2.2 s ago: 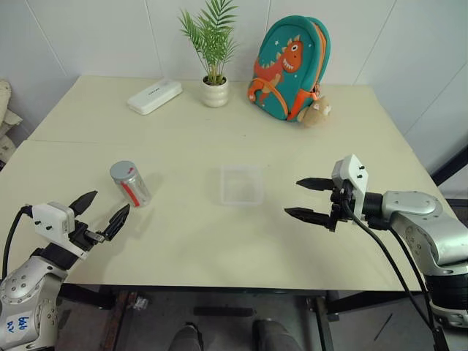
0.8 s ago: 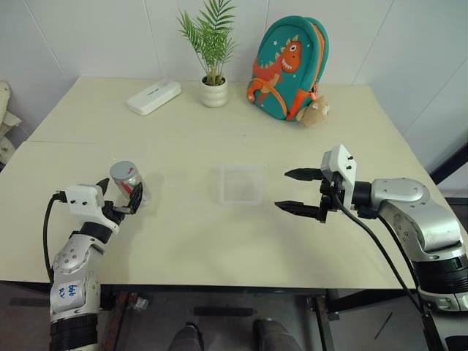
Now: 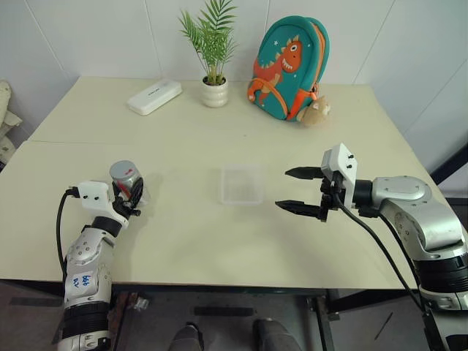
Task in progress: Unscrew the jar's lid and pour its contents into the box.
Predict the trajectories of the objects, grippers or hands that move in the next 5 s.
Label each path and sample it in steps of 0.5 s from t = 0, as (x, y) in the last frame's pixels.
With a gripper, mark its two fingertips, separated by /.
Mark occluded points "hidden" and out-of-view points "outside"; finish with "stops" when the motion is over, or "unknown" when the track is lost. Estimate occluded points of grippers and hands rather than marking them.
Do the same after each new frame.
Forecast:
silver jar with red stripe: (132, 186) (147, 169) (186, 174) (214, 185) (216, 185) (216, 187) (216, 192) (216, 195) (214, 193) stops
gray lid with red mark: (123, 171) (140, 152) (182, 154) (213, 162) (215, 163) (215, 165) (216, 171) (217, 176) (214, 175) (212, 174) (210, 174)
left gripper: (117, 176)/(142, 177) (136, 158)/(160, 163) (180, 161)/(195, 175) (211, 170)/(219, 189) (212, 171)/(220, 189) (214, 173)/(222, 191) (217, 178)/(224, 197) (220, 181)/(226, 201) (218, 178)/(223, 200) stops
right gripper: (284, 173)/(275, 203) (264, 156)/(250, 185) (233, 149)/(210, 174) (217, 145)/(189, 168) (219, 144)/(190, 167) (215, 148)/(192, 169) (210, 157)/(195, 177) (208, 162)/(198, 186) (202, 158)/(192, 192) (198, 155)/(187, 190) (195, 151)/(184, 186)

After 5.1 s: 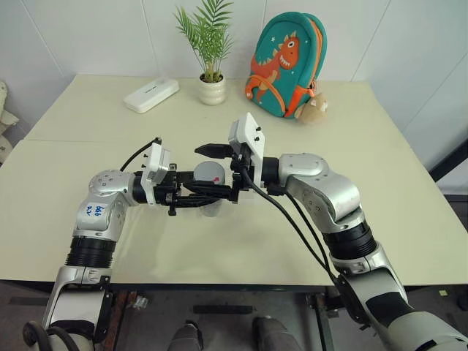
right gripper: (194, 151)/(183, 185) (222, 148)/(211, 181) (213, 146)/(202, 181) (204, 148)/(193, 183) (199, 151)/(187, 185) (215, 151)/(203, 184) (223, 142)/(210, 175) (210, 140)/(196, 174) (201, 144)/(186, 178) (211, 148)/(198, 181) (210, 152)/(198, 187)

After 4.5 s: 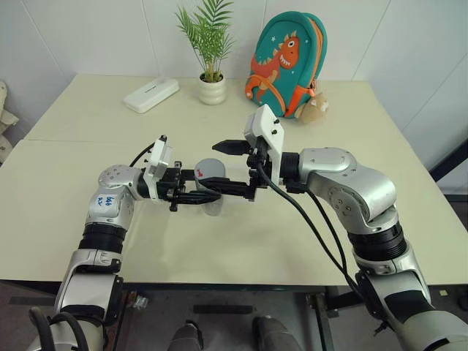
silver jar with red stripe: (212, 192) (212, 192) (213, 192) (213, 192) (213, 190) (212, 188) (213, 190) (213, 194) (200, 183) (177, 152) (197, 145)
gray lid with red mark: (210, 171) (210, 172) (211, 172) (211, 172) (211, 170) (211, 167) (211, 169) (213, 151) (246, 141) (298, 195) (301, 204)
left gripper: (216, 175)/(222, 196) (216, 175)/(222, 196) (217, 176)/(223, 196) (217, 176)/(223, 196) (216, 173)/(223, 194) (216, 171)/(222, 192) (217, 173)/(223, 194) (218, 179)/(223, 200) (205, 170)/(211, 190) (180, 141)/(189, 159) (200, 134)/(208, 149)
right gripper: (211, 148)/(198, 181) (210, 152)/(198, 187) (209, 154)/(198, 189) (208, 156)/(199, 187) (207, 156)/(200, 181) (206, 153)/(200, 178) (206, 155)/(201, 181) (207, 136)/(202, 165) (243, 127)/(234, 154) (300, 184)/(286, 198) (306, 181)/(293, 202)

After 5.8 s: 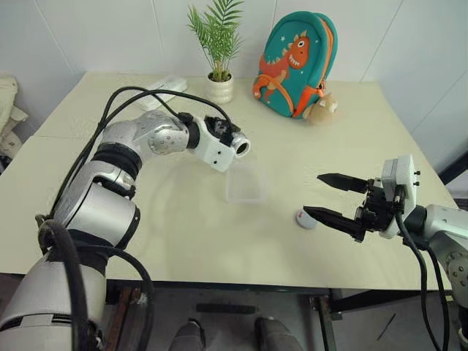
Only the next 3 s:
silver jar with red stripe: (229, 135) (244, 125) (243, 122) (201, 128) (191, 147) (192, 160) (192, 160)
left gripper: (231, 124)/(238, 134) (249, 121)/(250, 131) (248, 120)/(255, 127) (197, 119)/(209, 132) (180, 139)/(201, 144) (182, 149)/(205, 158) (181, 156)/(203, 172)
right gripper: (317, 176)/(303, 207) (316, 173)/(301, 203) (315, 167)/(299, 197) (312, 165)/(300, 196) (305, 164)/(296, 195) stops

